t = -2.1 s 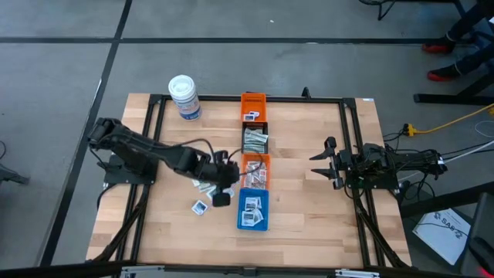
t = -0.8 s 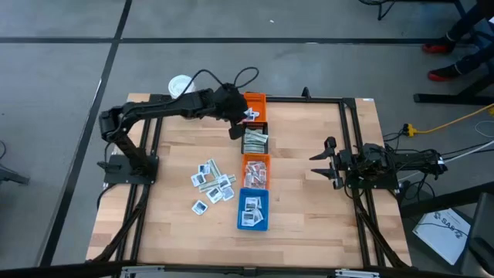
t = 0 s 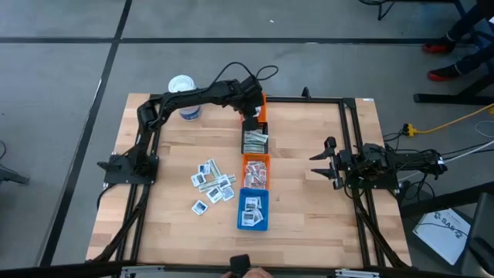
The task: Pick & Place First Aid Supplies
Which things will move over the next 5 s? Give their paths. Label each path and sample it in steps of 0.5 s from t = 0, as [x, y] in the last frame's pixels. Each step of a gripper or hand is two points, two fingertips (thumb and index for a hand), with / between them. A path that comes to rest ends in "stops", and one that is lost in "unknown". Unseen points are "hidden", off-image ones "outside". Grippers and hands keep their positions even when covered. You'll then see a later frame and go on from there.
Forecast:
robot's left gripper: [256, 113]/[256, 113] [252, 109]/[253, 114] [252, 116]/[253, 122] [255, 139]/[255, 145] [254, 163]/[252, 170] [252, 172]/[252, 178] [245, 193]/[245, 199] [222, 194]/[222, 200] [207, 200]/[206, 205] [201, 212]/[199, 217] [204, 212]/[203, 218]

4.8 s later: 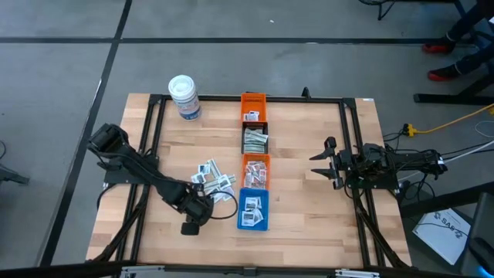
operator's hand: outside outside outside outside outside outside outside outside [230, 273]/[243, 259] [235, 263]/[244, 251] [242, 249]/[244, 240]
robot's left gripper: [202, 211]/[201, 217] [204, 210]/[204, 215] [205, 212]/[205, 212] [209, 215]/[209, 215] [225, 208]/[225, 208] [237, 195]/[237, 195] [247, 171]/[247, 171] [248, 140]/[248, 140] [260, 114]/[260, 114] [265, 101]/[265, 101] [259, 104]/[259, 105]

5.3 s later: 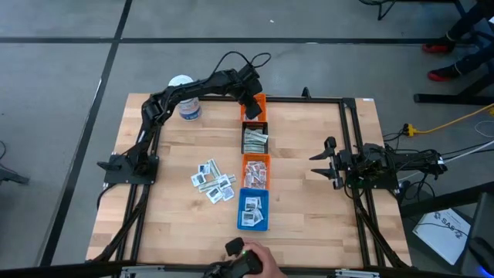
long pale green bandage packet: [211, 185] [211, 185] [211, 185] [211, 185] hidden hidden hidden hidden hidden hidden [219, 179]
operator's hand: [243, 249]/[244, 241] [240, 259]/[243, 251] outside outside outside outside outside outside outside outside outside
robot's left gripper: [256, 104]/[256, 106] [254, 104]/[256, 109] [254, 116]/[255, 122] [240, 135]/[239, 141] [222, 165]/[221, 171] [207, 187]/[206, 193] [206, 190]/[205, 196] [206, 188]/[206, 193] [206, 189]/[206, 192] [208, 191]/[208, 191] [214, 188]/[214, 188]

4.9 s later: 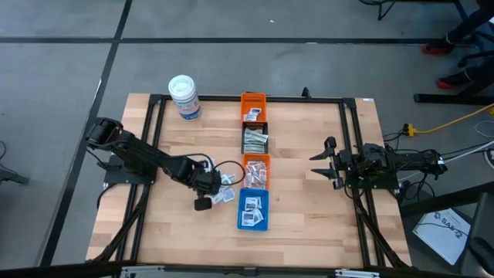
long pale green bandage packet: [217, 181] [228, 174] [238, 156] [247, 145] [257, 134] [256, 138] stops
robot's left gripper: [212, 190]/[212, 190] [226, 178]/[226, 178] [235, 160]/[235, 160] [242, 140]/[242, 140] [255, 139]/[255, 139] [252, 145]/[252, 145] [250, 141]/[250, 146] [248, 142]/[248, 147] [238, 156]/[237, 162] [226, 186]/[225, 192] [215, 191]/[215, 197]

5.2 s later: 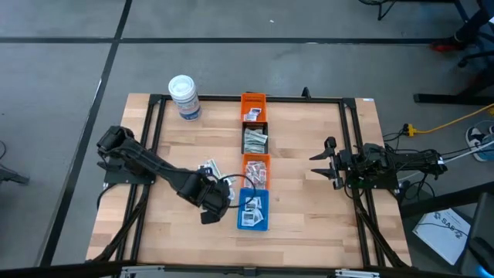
robot's left gripper: [215, 193]/[216, 199] [216, 201]/[217, 206] [215, 202]/[215, 208] [219, 193]/[220, 202] [218, 193]/[219, 202] [218, 198]/[218, 198] [223, 196]/[223, 196] [245, 197]/[245, 197] [258, 204]/[258, 204] [256, 209]/[256, 212] [256, 205]/[255, 211]

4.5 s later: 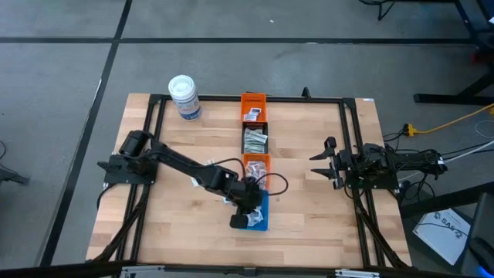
robot's left gripper: [256, 209]/[256, 212] [256, 205]/[255, 211] [238, 189]/[237, 195] [217, 183]/[218, 189] [198, 180]/[200, 185] [199, 178]/[200, 183] [199, 177]/[201, 185] [199, 177]/[201, 185] [201, 180]/[201, 184] [202, 179]/[202, 180] [214, 182]/[214, 182]

